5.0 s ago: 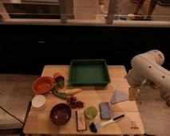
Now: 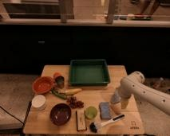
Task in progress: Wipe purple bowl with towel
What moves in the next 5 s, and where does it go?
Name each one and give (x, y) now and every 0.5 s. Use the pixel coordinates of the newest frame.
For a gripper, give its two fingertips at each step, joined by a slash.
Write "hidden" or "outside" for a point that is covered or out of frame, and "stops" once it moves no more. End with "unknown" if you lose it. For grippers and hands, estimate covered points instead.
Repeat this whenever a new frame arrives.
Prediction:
blue-gray folded towel: (120, 97) (120, 97) (120, 97) (120, 97) (121, 98) (123, 99) (123, 99) (121, 98) (119, 97) (117, 96) (115, 95)
robot's right gripper: (123, 108)/(117, 91) (124, 109)/(118, 93) (124, 110)/(119, 93) (123, 106)/(118, 90) (122, 105)/(117, 89) (121, 103)/(118, 93) (120, 98)/(120, 97) (120, 98)/(120, 97) (122, 96)/(121, 95) (118, 94)/(117, 93) (114, 95)/(113, 94)

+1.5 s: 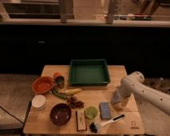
blue-gray folded towel: (120, 97) (121, 98) (123, 99) (123, 99) (121, 98) (119, 97) (117, 96) (115, 95) (112, 95) (109, 96) (106, 96)
robot's right gripper: (123, 106)/(118, 90) (122, 105)/(117, 89) (121, 103)/(118, 93) (120, 98)/(120, 97) (120, 98)/(120, 97) (122, 96)/(121, 95) (118, 94)/(117, 93) (114, 95)/(113, 94) (111, 95)/(111, 94) (108, 96)/(107, 94) (104, 96)/(104, 95)

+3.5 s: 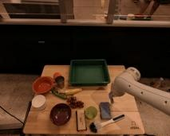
blue-gray folded towel: (115, 95) (112, 95) (109, 96) (106, 96) (103, 97) (101, 97) (98, 97) (95, 98) (92, 98) (89, 99) (87, 99)
robot's right gripper: (114, 95)/(113, 94) (111, 95)/(111, 94) (108, 96)/(107, 94) (104, 96)/(104, 95) (101, 96)/(101, 95) (99, 96)/(99, 95) (97, 97)/(97, 96) (95, 97)/(94, 96) (93, 97)/(92, 96) (89, 98)/(88, 97) (87, 98)/(86, 97)

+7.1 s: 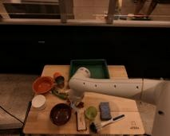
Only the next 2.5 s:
blue-gray folded towel: (74, 103) (71, 106) (65, 110) (63, 113) (62, 115) (62, 114)
robot's right gripper: (74, 104)/(73, 104) (72, 106)/(71, 105) (65, 110)/(64, 109) (62, 114)/(61, 114) (62, 116)/(61, 116) (63, 115)/(62, 114)

